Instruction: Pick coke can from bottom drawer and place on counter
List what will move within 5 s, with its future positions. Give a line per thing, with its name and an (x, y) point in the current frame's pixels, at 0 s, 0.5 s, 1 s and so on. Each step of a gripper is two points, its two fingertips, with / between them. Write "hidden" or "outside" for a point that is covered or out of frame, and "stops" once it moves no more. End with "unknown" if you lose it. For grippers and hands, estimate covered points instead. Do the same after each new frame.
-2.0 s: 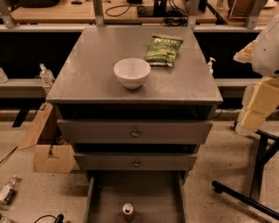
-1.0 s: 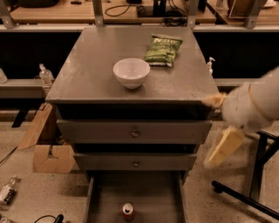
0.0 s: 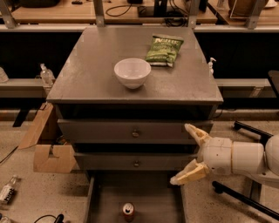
white gripper with yellow fingers: (185, 125)/(172, 182) (179, 130)/(167, 187) (164, 146)/(153, 202) (150, 173)/(144, 221) (139, 186)/(138, 221) (135, 190)/(134, 221) (131, 188)/(132, 221) (130, 185)/(131, 221) (131, 184)/(131, 221) (130, 188)/(129, 221) (126, 194)/(123, 221)

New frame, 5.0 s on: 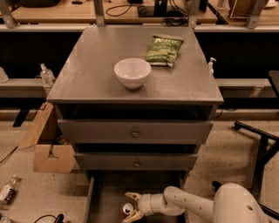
red coke can: (128, 212) (127, 210) (126, 210) (128, 206) (134, 190) (139, 165) (144, 138) (144, 119) (144, 112) (144, 98) (138, 61)
white gripper with yellow fingers: (126, 194)/(123, 221) (123, 199)/(121, 215) (122, 201)/(121, 216) (123, 194)/(122, 210) (128, 176)/(127, 193) (133, 150)/(132, 165) (137, 122)/(134, 135) (136, 102)/(132, 115) (135, 96)/(131, 108) (135, 80)/(130, 93) (126, 43)/(122, 53)

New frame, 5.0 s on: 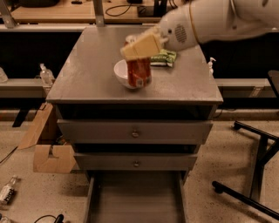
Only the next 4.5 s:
red coke can: (138, 61) (122, 31) (103, 7) (95, 13) (93, 22) (86, 31) (82, 40) (84, 47) (85, 50) (86, 51)
white gripper with yellow fingers: (126, 43)/(122, 53) (109, 15)/(105, 21) (91, 0)/(86, 0) (84, 1)/(79, 3) (82, 5)/(77, 10) (76, 16)/(71, 22) (71, 27)/(67, 33) (72, 33)/(68, 40) (74, 35)/(69, 43) (75, 37)/(70, 44)

